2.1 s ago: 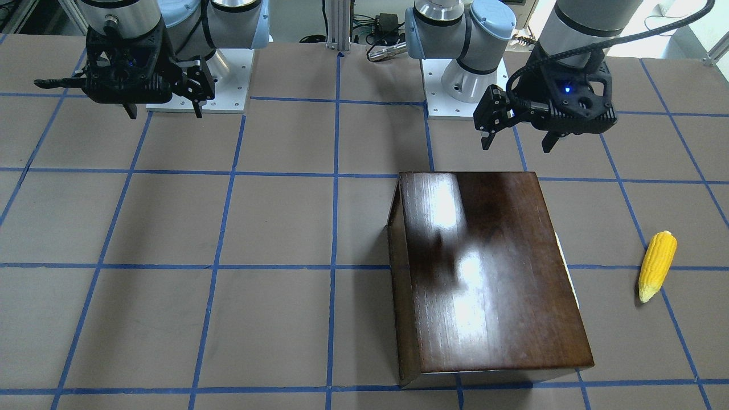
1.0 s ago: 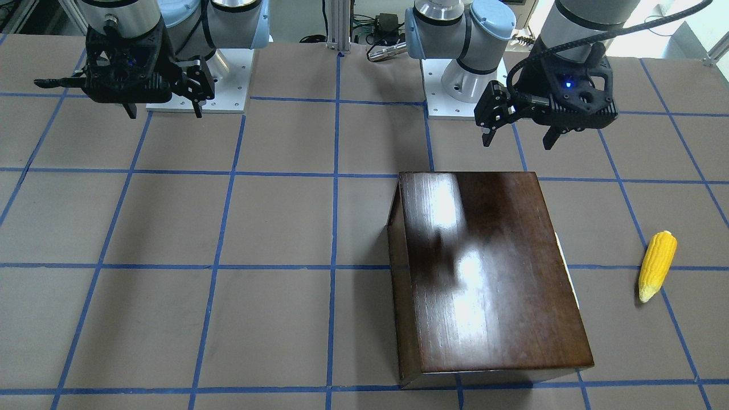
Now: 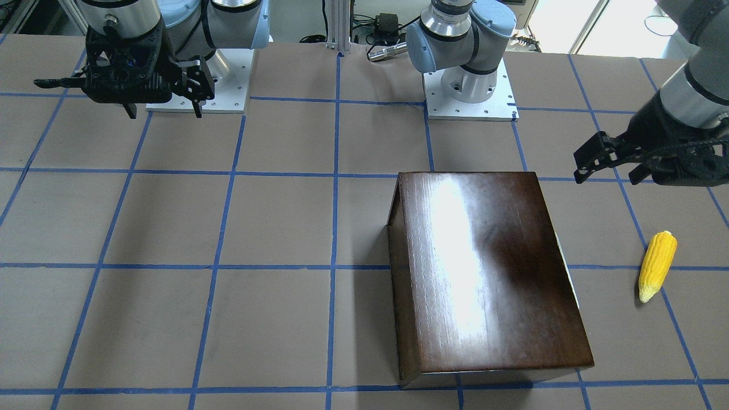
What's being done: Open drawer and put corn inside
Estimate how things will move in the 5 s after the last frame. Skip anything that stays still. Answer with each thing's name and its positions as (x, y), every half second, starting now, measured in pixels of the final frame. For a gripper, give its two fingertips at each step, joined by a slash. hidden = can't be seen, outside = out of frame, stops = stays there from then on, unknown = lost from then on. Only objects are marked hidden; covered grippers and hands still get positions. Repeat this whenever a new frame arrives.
wooden drawer with pale interior: (501, 272) (501, 272) (501, 272) (501, 272) (501, 272) (501, 272) (501, 272) (508, 272) (523, 272) (538, 272) (551, 272)
robot's left gripper: (628, 182)/(578, 181) (659, 210)/(612, 208) (644, 244)/(600, 242) (616, 267)/(579, 264) (596, 277)/(562, 271) (587, 280)/(555, 275) (583, 282)/(552, 277) (588, 282)/(556, 277) (605, 278)/(573, 275) (623, 273)/(593, 272) (632, 271)/(602, 271)

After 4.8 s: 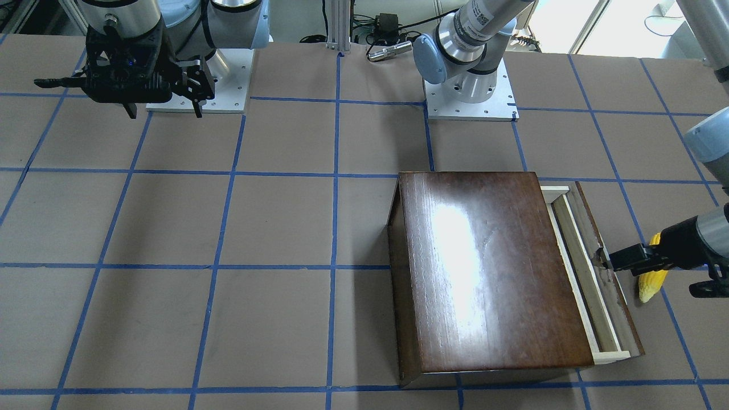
wooden drawer with pale interior: (547, 272) (558, 272) (567, 272) stops
robot's left gripper: (629, 272)/(599, 271) (639, 268)/(609, 267) (648, 265)/(619, 264) (652, 264)/(622, 263) (671, 250)/(635, 248) (704, 239)/(660, 234) (705, 253)/(664, 247) (689, 265)/(650, 260) (670, 270)/(634, 266) (668, 270)/(632, 266) (660, 271)/(639, 269)

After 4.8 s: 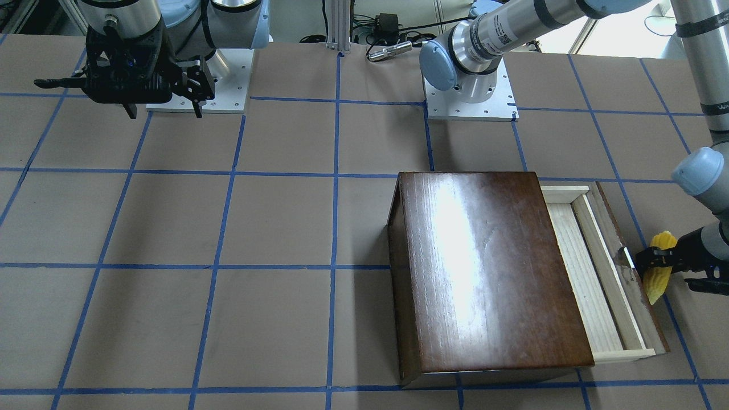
yellow corn cob: (658, 266) (663, 266) (667, 266) (667, 265) (655, 257) (643, 249) (630, 244) (614, 247) (600, 258) (585, 268) (584, 269)
robot's left gripper: (666, 271)/(635, 268) (655, 271)/(644, 269) (651, 270)/(647, 270) (656, 269)/(653, 269) (677, 248)/(675, 247) (652, 240)/(650, 239) (602, 250)/(599, 250) (600, 251)/(587, 250) (624, 247)/(578, 246) (623, 217)/(573, 215) (568, 174)/(511, 168)

